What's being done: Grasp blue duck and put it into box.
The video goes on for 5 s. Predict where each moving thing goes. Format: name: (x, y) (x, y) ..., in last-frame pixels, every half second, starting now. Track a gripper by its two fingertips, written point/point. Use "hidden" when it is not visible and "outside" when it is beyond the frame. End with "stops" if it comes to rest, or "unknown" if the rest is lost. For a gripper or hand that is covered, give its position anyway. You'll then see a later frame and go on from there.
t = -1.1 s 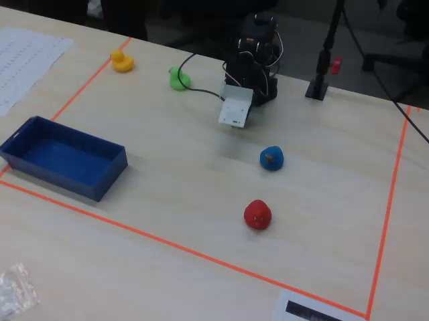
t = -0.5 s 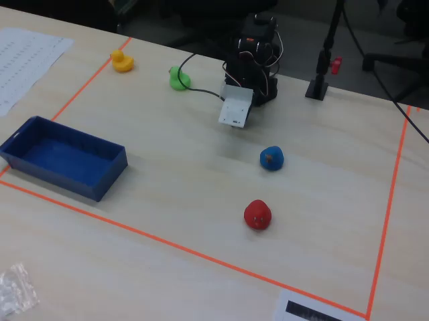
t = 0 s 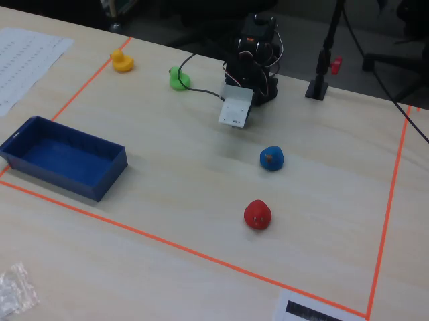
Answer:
gripper: (234, 128)/(234, 128) (234, 128)/(234, 128) (234, 128)/(234, 128) (234, 128)/(234, 128) (236, 120)/(241, 121) (253, 137)/(275, 137) (256, 151)/(278, 152) (259, 160)/(281, 162) (258, 162)/(280, 164) (253, 164)/(257, 164) (232, 146)/(236, 146)

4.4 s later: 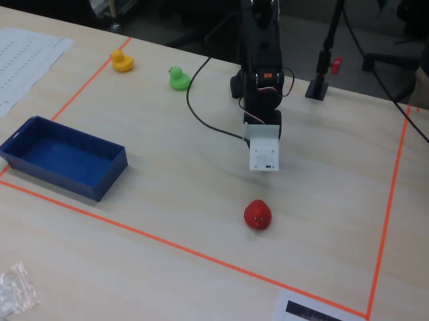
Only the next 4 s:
blue duck: hidden hidden hidden (84, 144) (79, 165) (77, 173) stops
gripper: (255, 165)/(262, 165) (236, 149)/(239, 150) (139, 147)/(142, 149) (70, 138)/(71, 140) (67, 159)/(73, 169) (96, 115)/(96, 116) (219, 124)/(219, 125) (233, 128)/(233, 128) (233, 128)/(237, 129)

